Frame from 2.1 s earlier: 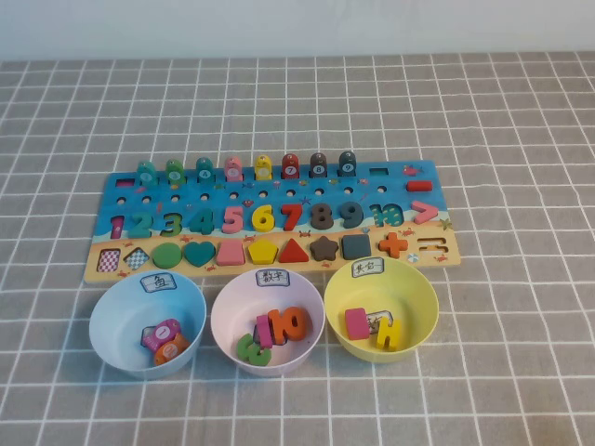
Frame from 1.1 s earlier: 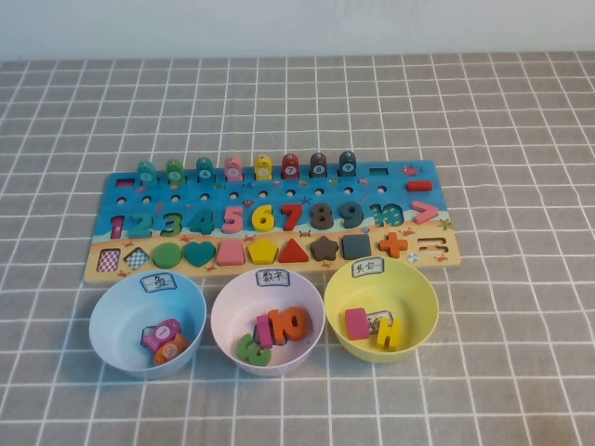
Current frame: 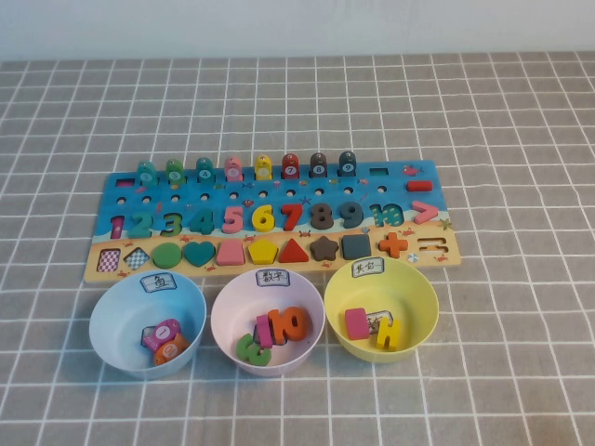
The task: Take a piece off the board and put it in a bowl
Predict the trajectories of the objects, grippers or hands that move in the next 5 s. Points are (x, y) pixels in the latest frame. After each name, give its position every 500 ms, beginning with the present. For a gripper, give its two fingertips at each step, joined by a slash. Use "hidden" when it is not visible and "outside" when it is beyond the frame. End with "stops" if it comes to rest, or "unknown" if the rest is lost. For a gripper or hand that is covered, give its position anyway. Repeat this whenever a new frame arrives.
robot's left gripper: outside outside (17, 258)/(18, 258) (61, 202)/(61, 202) (136, 209)/(136, 209) (138, 241)/(138, 241) (144, 239)/(144, 239) (159, 211)/(159, 231) (159, 216)/(154, 243) (155, 225)/(151, 253) (160, 214)/(152, 260)

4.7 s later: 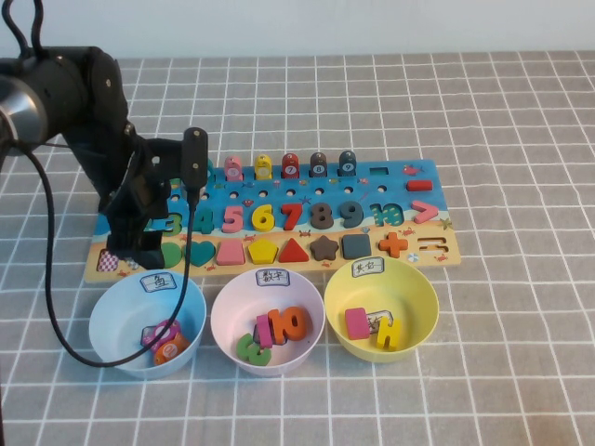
green round block: (166, 255) (166, 255) (166, 255) (166, 255) (166, 255) (166, 255) (166, 255) (166, 255) (166, 256) (164, 253) (158, 233)
robot's left gripper: (158, 218)/(154, 260) (172, 214)/(161, 261) (173, 221)/(161, 267) (174, 226)/(161, 272) (176, 231)/(163, 275) (166, 238)/(157, 268) (169, 242)/(161, 271) (168, 245)/(160, 272) (166, 247)/(161, 267) (166, 245)/(160, 264) (159, 232)/(154, 252)

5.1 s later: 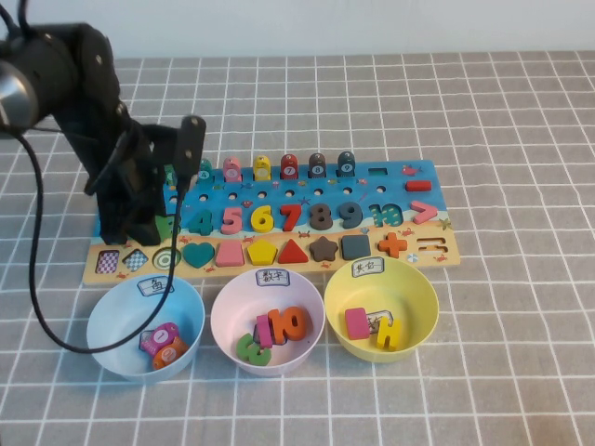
green round block: (157, 229) (147, 229) hidden hidden hidden (378, 292) (374, 303) (374, 304) (377, 299) stops
robot's left gripper: (155, 218)/(150, 239) (138, 213)/(144, 238) (228, 281)/(236, 305) (340, 247)/(345, 270) (360, 261)/(370, 281) (368, 276)/(392, 286) (364, 299)/(386, 310) (360, 297)/(395, 316) (358, 236)/(372, 245) (293, 272)/(293, 272) (178, 318)/(179, 318)

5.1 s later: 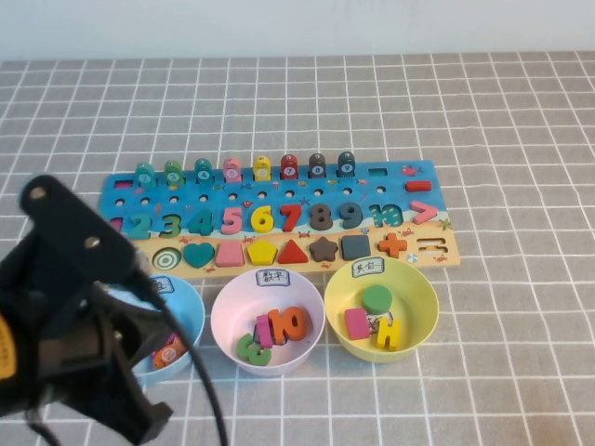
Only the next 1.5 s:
robot's left gripper: (159, 327)/(160, 327) (168, 280)/(168, 281) (33, 271)/(33, 271) outside

